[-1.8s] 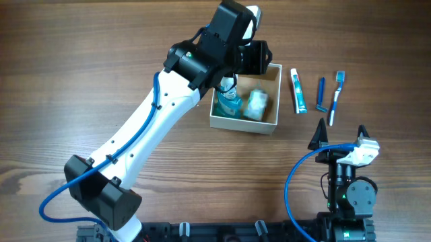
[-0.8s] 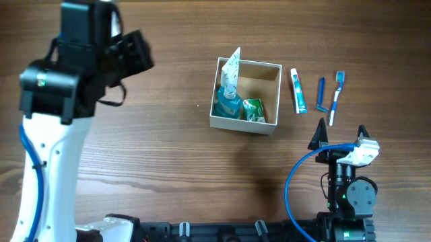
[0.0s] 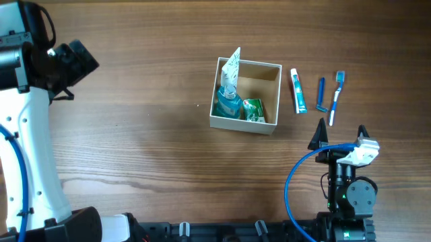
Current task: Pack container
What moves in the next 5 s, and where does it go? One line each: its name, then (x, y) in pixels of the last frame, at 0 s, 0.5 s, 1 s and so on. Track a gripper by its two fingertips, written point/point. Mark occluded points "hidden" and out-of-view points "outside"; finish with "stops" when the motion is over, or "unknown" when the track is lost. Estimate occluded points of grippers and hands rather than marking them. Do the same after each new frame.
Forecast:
robot's right gripper: (323, 119)/(360, 126) (323, 119)/(360, 126) (330, 118)/(366, 126) (339, 114)/(372, 123) (353, 96)/(404, 102) (330, 50)/(375, 45) (335, 69)/(371, 77) (342, 70)/(375, 81) (336, 89)/(368, 97) (332, 91)/(362, 98) (331, 95)/(361, 100)

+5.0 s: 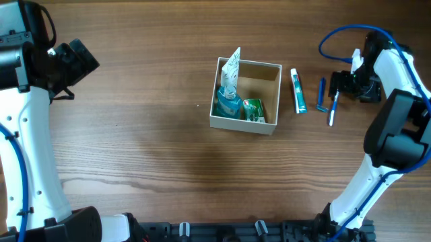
blue and white toothbrush: (336, 98) (336, 98) (344, 99) (357, 76) (311, 70) (286, 71) (275, 76) (265, 81) (260, 88) (255, 94) (251, 99)
robot's right gripper: (331, 95)/(361, 100) (332, 99)/(356, 103) (344, 101)/(344, 101) (355, 78)/(356, 78) (306, 69)/(307, 69) (273, 80)/(274, 80) (271, 85)/(272, 86) (266, 80)/(267, 81) (257, 78)/(269, 87) (279, 68)/(310, 81) (320, 60)/(353, 62)

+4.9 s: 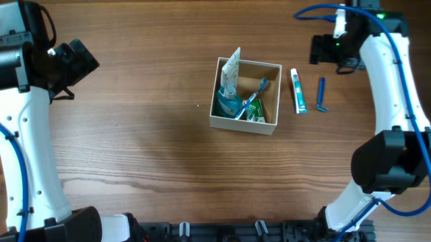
blue disposable razor: (321, 95) (321, 95) (321, 95) (321, 95) (320, 95) (321, 94) (313, 82) (286, 72) (258, 84) (240, 92) (240, 92)
robot's right gripper: (314, 58)/(347, 61) (314, 78)/(344, 78) (311, 87)/(335, 88) (311, 86)/(334, 87) (309, 93)/(331, 94) (319, 94)/(320, 94) (324, 78)/(325, 78) (282, 69)/(283, 70) (262, 66)/(281, 78) (286, 60)/(318, 71) (316, 56)/(348, 57)

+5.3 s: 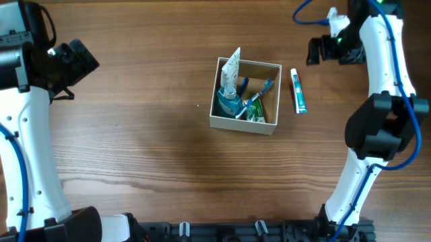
small toothpaste tube: (298, 91) (298, 91) (298, 91) (302, 79) (306, 66) (310, 53) (275, 75) (266, 99) (268, 102) stops
robot's right gripper: (308, 64)/(339, 63) (292, 88)/(320, 83) (291, 99)/(318, 93) (302, 91)/(306, 91) (314, 76)/(316, 76) (309, 54)/(311, 55) (275, 71)/(277, 72) (271, 64)/(281, 70) (304, 53)/(335, 73) (319, 62)/(352, 82) (319, 58)/(351, 79)

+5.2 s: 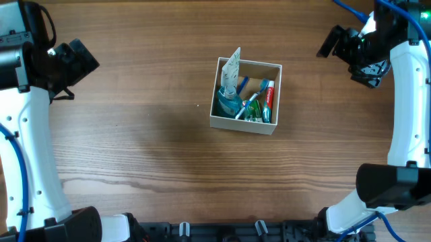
robot's right gripper: (319, 55)/(351, 76) (327, 23)/(364, 35) (330, 21)/(371, 20) (322, 59)/(363, 55) (316, 101)/(356, 97) (316, 113)/(357, 109) (314, 119)/(355, 116) (305, 125)/(341, 121) stops

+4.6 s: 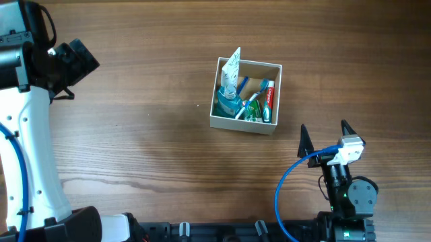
robot's left gripper: (54, 89)/(89, 64) (54, 89)/(89, 64) (67, 87)/(99, 61) (57, 80)/(97, 65) (102, 107)/(137, 105) (111, 121)/(144, 120) (111, 125)/(145, 124) (114, 129)/(147, 127) stops

